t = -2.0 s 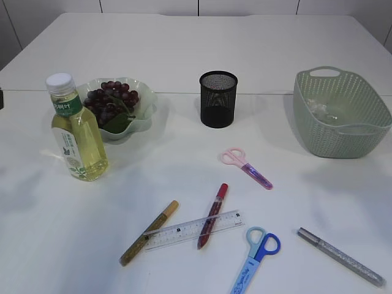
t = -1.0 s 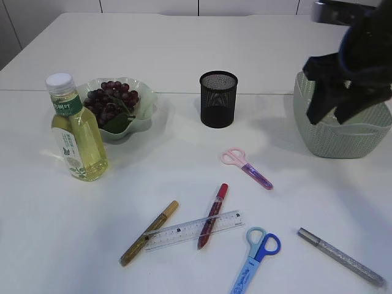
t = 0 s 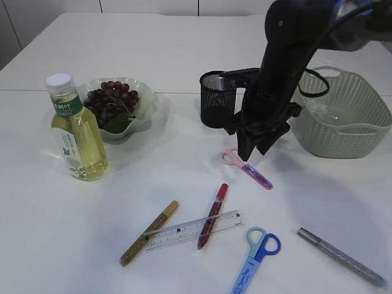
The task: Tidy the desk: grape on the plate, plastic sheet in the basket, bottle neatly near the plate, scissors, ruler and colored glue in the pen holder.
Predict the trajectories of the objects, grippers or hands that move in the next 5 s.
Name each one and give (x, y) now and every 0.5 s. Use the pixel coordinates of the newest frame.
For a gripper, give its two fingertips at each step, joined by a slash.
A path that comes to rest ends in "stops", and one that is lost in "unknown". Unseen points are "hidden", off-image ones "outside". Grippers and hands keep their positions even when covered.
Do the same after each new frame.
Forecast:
pink scissors: (246, 167) (246, 167) (246, 167) (246, 167) (246, 167) (246, 168) (245, 168) (245, 168) (246, 168) (250, 165) (254, 163)
robot's right gripper: (242, 156)/(258, 150) (239, 156)/(254, 149) (239, 165)/(253, 157) (239, 172)/(253, 165) (239, 173)/(253, 166) (239, 173)/(253, 166) (242, 172)/(250, 168) (242, 171)/(249, 168) (243, 171)/(249, 168) (250, 179)/(256, 177) (252, 167)/(258, 164)

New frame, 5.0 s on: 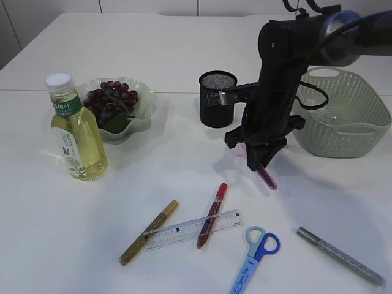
pink scissors: (254, 163) (248, 133) (230, 106) (217, 55) (216, 41) (217, 39) (217, 46) (218, 48) (221, 71) (224, 93) (224, 93)
robot's right gripper: (252, 167)/(258, 164) (247, 143)/(254, 141) (230, 111)/(237, 109) (214, 68)/(221, 66) (204, 44)/(211, 42) (210, 39)/(217, 37) (213, 50)/(219, 48) (213, 51)/(220, 49) (209, 52)/(224, 48) (208, 44)/(224, 41) (205, 31)/(222, 31)

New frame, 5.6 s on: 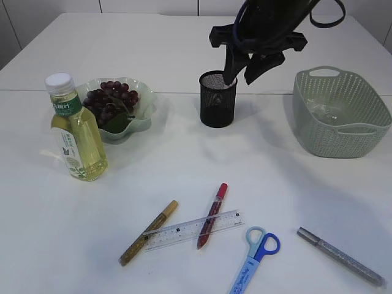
robot's right gripper: (226, 80)/(244, 80) (246, 95)/(268, 96) (291, 137)/(318, 143) (296, 167)/(325, 177) (290, 189)/(322, 200) (268, 228)/(296, 238) (270, 210)/(297, 217) (255, 209)/(283, 220) (245, 239)/(276, 249) (241, 241)/(271, 250) (240, 237)/(270, 246)

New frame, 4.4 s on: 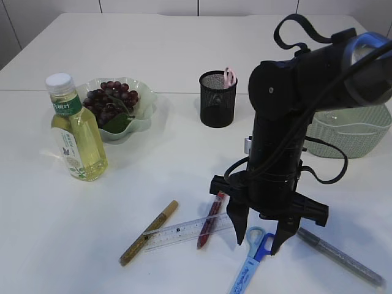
robot's right gripper: (241, 241)/(271, 251) (240, 237)/(270, 246) (236, 254)/(265, 266) (236, 253)/(264, 265) (237, 258)/(261, 268) (238, 260)/(262, 271) (238, 263)/(262, 274) (237, 264)/(261, 275) (240, 262)/(263, 272) (246, 264)/(260, 270) (248, 264)/(258, 268)

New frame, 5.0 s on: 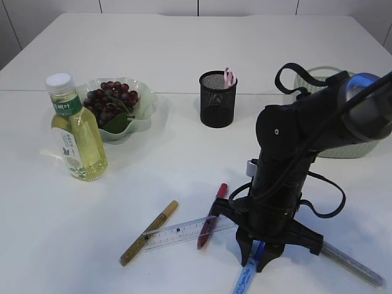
blue scissors: (254, 262) (261, 262) (269, 262) (273, 262) (275, 262) (271, 246) (263, 218) (254, 190) (241, 142) (242, 96) (225, 65)
robot's right gripper: (248, 264)/(258, 268) (257, 266)/(268, 268) (263, 268)/(274, 269) (268, 267)/(278, 267) (270, 268)/(280, 265) (268, 254)/(277, 250) (264, 239)/(273, 236) (250, 194)/(258, 191) (240, 146)/(248, 143) (238, 98)/(247, 96) (226, 70)/(234, 68)

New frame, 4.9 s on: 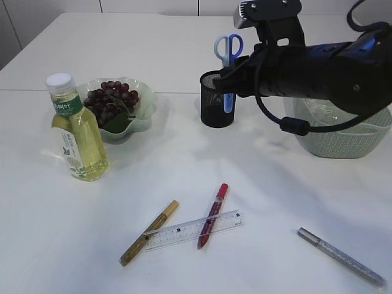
blue scissors: (228, 71) (215, 45) (214, 40) (214, 50) (214, 55) (215, 57) (218, 85) (219, 101) stops
robot's right gripper: (225, 75)/(233, 73) (212, 44)/(220, 42) (210, 42)/(217, 39) (210, 53)/(216, 51) (211, 56)/(217, 53) (211, 58)/(218, 55) (209, 59)/(220, 54) (212, 54)/(224, 50) (237, 34)/(251, 32) (251, 63)/(278, 63) (252, 65)/(282, 65)

